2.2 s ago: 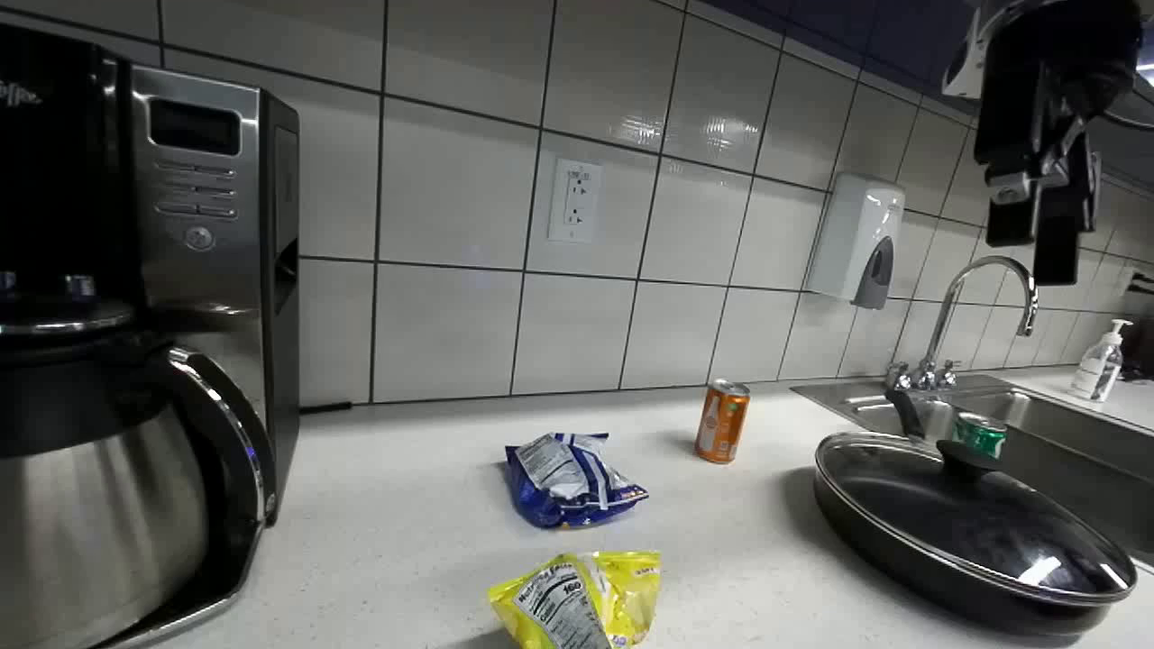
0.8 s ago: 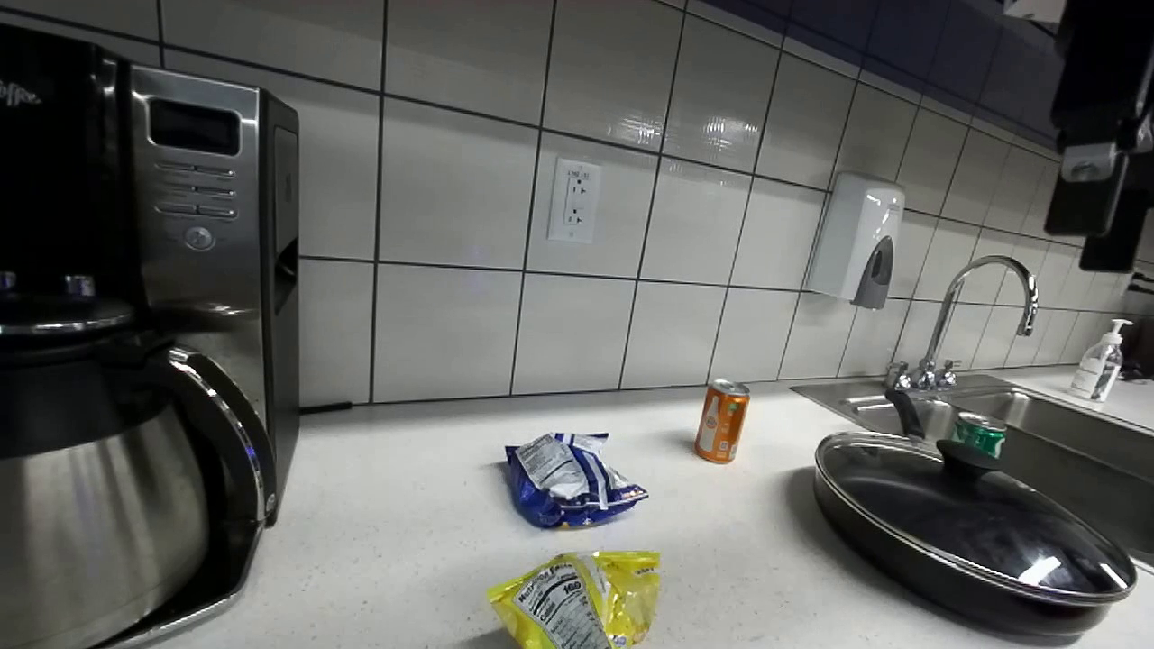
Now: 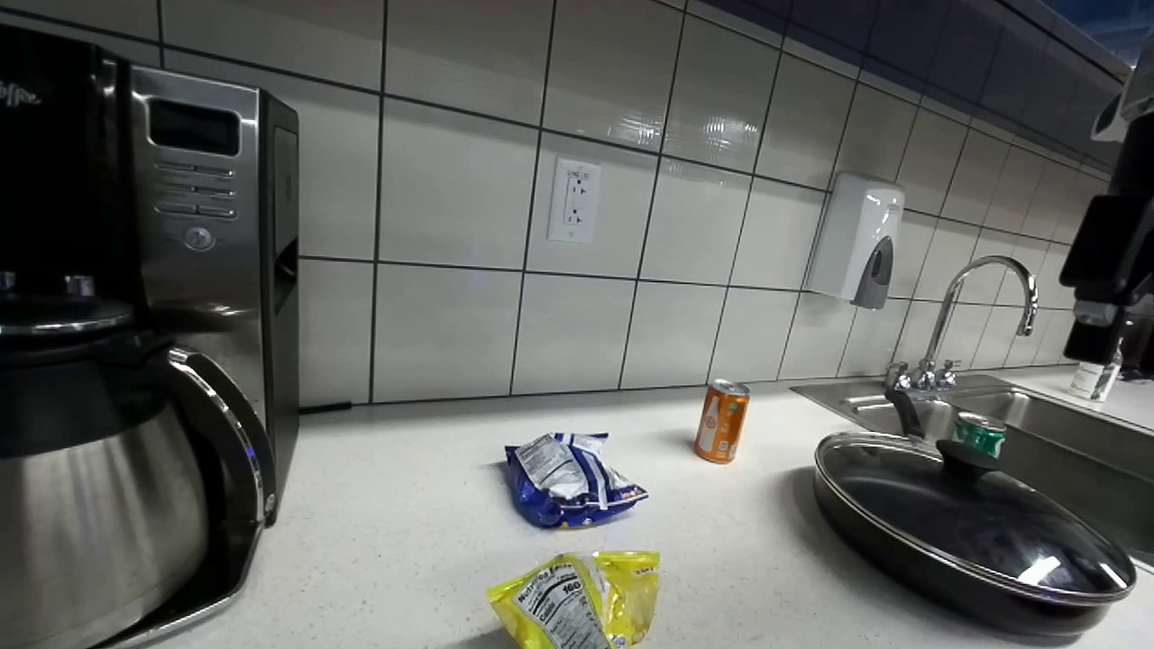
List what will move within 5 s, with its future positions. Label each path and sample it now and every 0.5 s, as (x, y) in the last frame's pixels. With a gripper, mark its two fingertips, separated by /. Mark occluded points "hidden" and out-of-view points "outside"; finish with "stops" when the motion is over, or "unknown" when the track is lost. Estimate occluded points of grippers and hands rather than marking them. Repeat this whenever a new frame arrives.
gripper: (1152, 371)/(1092, 362) (1070, 410)/(1004, 405) (1027, 442)/(957, 433) (1012, 452)/(943, 444) (1020, 467)/(951, 462) (1017, 461)/(950, 460) (1005, 459)/(939, 458) (998, 458)/(932, 457) (996, 460)/(930, 458) (987, 463)/(929, 463) (981, 467)/(937, 466)

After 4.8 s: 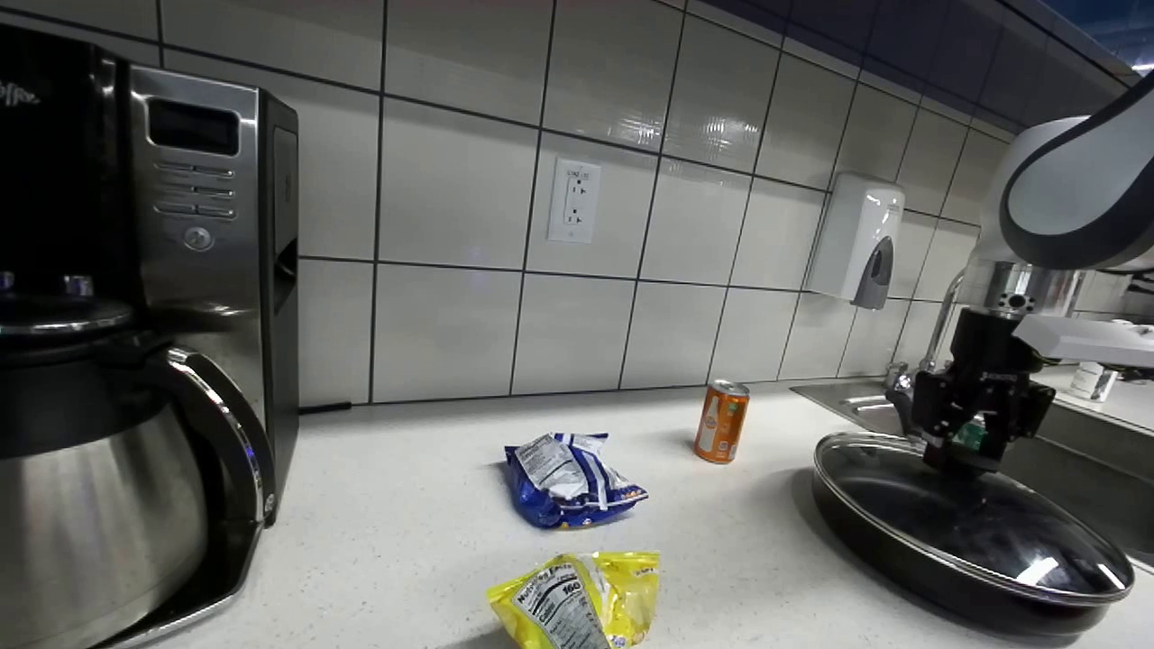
glass lid with black knob: (968, 512) (977, 496) (977, 469) (915, 489) (853, 508) (821, 550) (808, 584) (798, 591) (792, 591) stops
gripper: (980, 467)/(936, 467) (989, 448)/(946, 448) (986, 411)/(946, 414) (918, 409)/(881, 412) (851, 433)/(816, 438) (814, 471)/(784, 482) (803, 507)/(774, 522) (798, 519)/(771, 537) (803, 527)/(780, 552) (802, 543)/(779, 573) (803, 539)/(779, 572)

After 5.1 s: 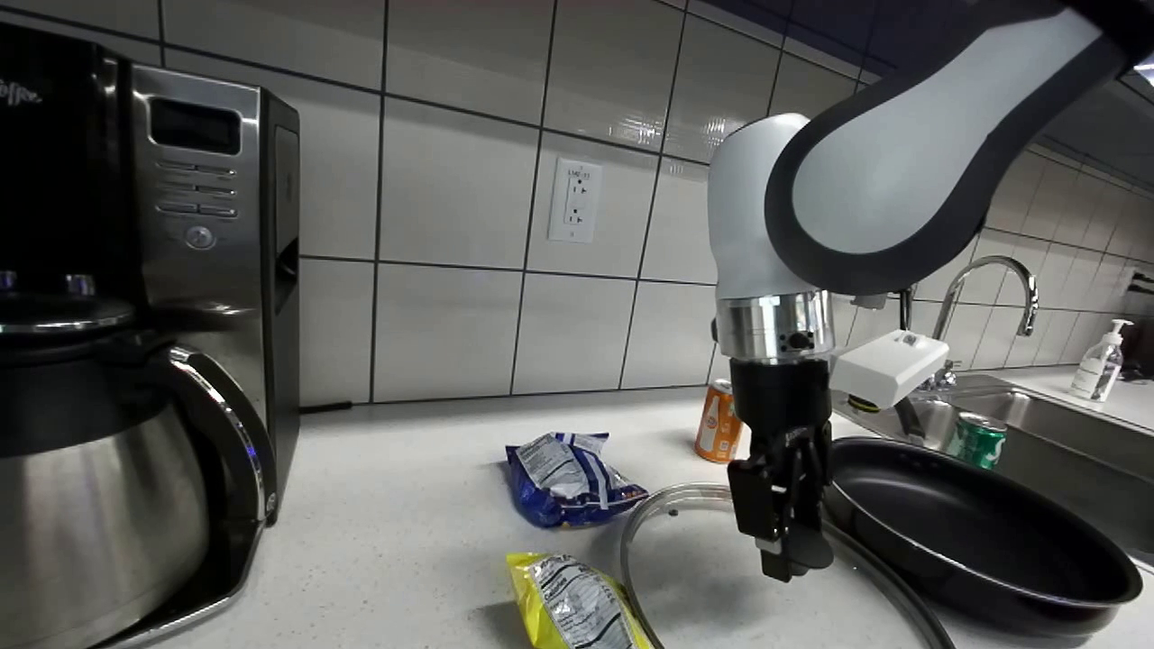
yellow snack bag: (579, 608) (565, 612) (555, 615) stops
gripper: (803, 539)/(779, 572) (801, 533)/(773, 570) (780, 476)/(734, 507) (757, 443)/(705, 459) (748, 442)/(694, 456) (748, 442)/(694, 456) (748, 443)/(694, 456) (748, 443)/(694, 456) (748, 443)/(694, 456) (748, 443)/(694, 456) (740, 447)/(684, 467)

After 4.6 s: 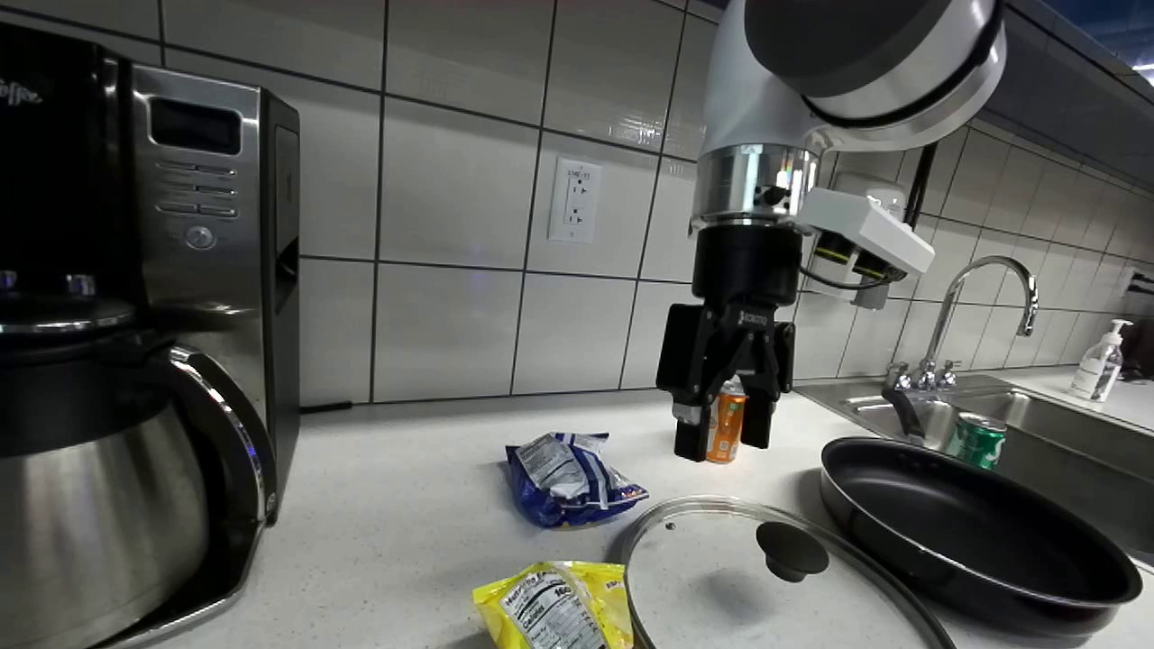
blue snack bag: (570, 480) (570, 480) (570, 480) (570, 480) (570, 480) (570, 480) (570, 479) (574, 471) (583, 439) (593, 407) (618, 395)
gripper: (748, 443)/(694, 456) (737, 443)/(681, 468) (692, 439)/(635, 469) (659, 437)/(600, 463) (641, 448)/(581, 473) (626, 439)/(567, 464) (611, 453)/(567, 471) (592, 466)/(584, 470) (588, 454)/(588, 454) (599, 400)/(598, 400) (630, 386)/(630, 387)

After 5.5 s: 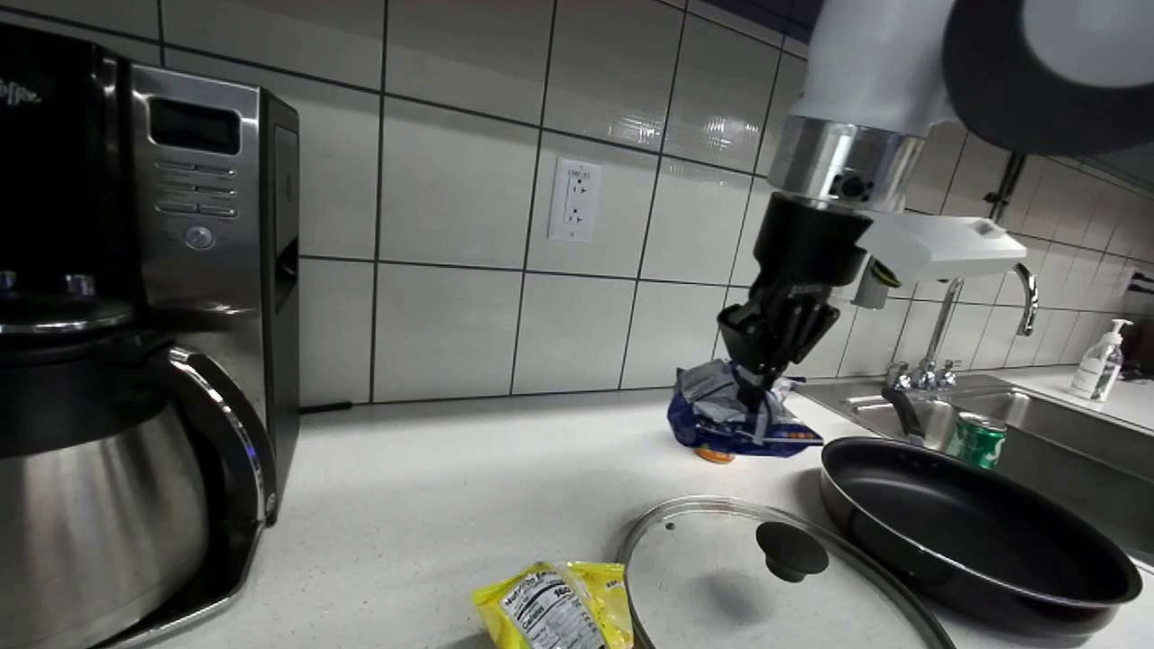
blue snack bag: (738, 411) (868, 428) (951, 447) (1009, 468) (1025, 494) (1040, 520) (1045, 532) (1025, 529) (1005, 533) (996, 535) (995, 535)
gripper: (744, 401)/(744, 401) (883, 418)/(882, 418) (984, 443)/(983, 443) (1020, 463)/(1019, 463) (1018, 503)/(1017, 503) (1045, 520)/(1044, 520) (1049, 526)/(1048, 526) (1034, 516)/(1029, 514) (1033, 480)/(981, 470) (1004, 424)/(933, 413) (926, 405)/(868, 398)

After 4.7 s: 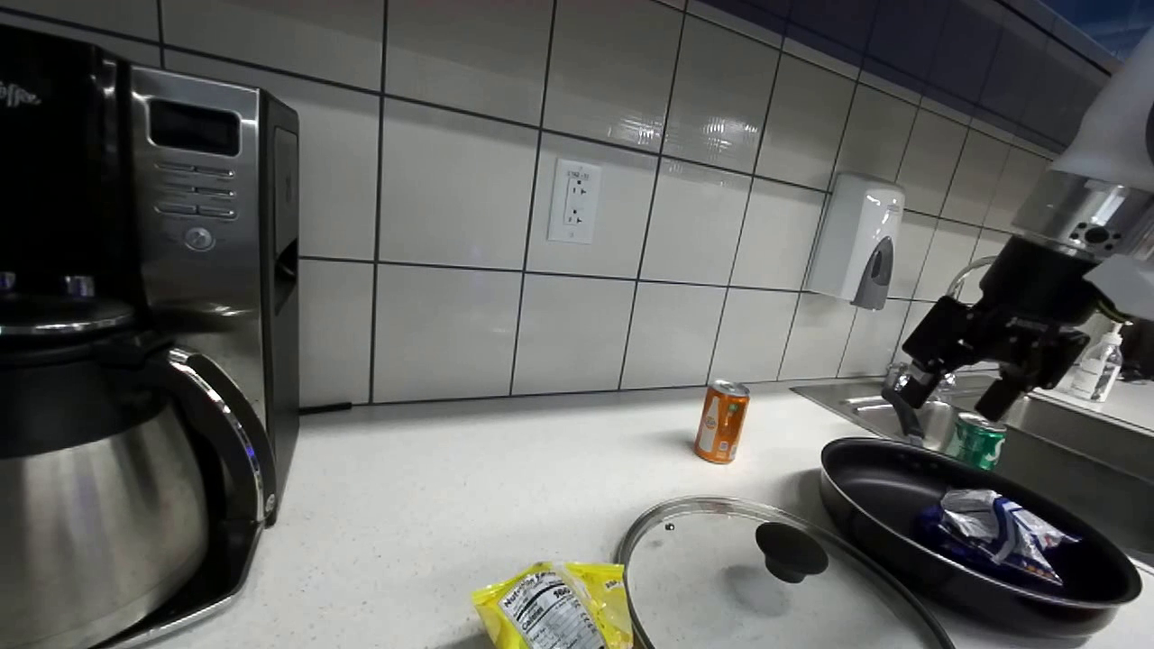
gripper: (979, 412)/(913, 404) (899, 407)/(846, 401) (815, 417)/(768, 415) (726, 464)/(673, 478) (681, 515)/(618, 551) (676, 547)/(611, 601) (675, 554)/(609, 611) (674, 558)/(606, 615) (643, 552)/(564, 601) (632, 594)/outside (645, 606)/outside

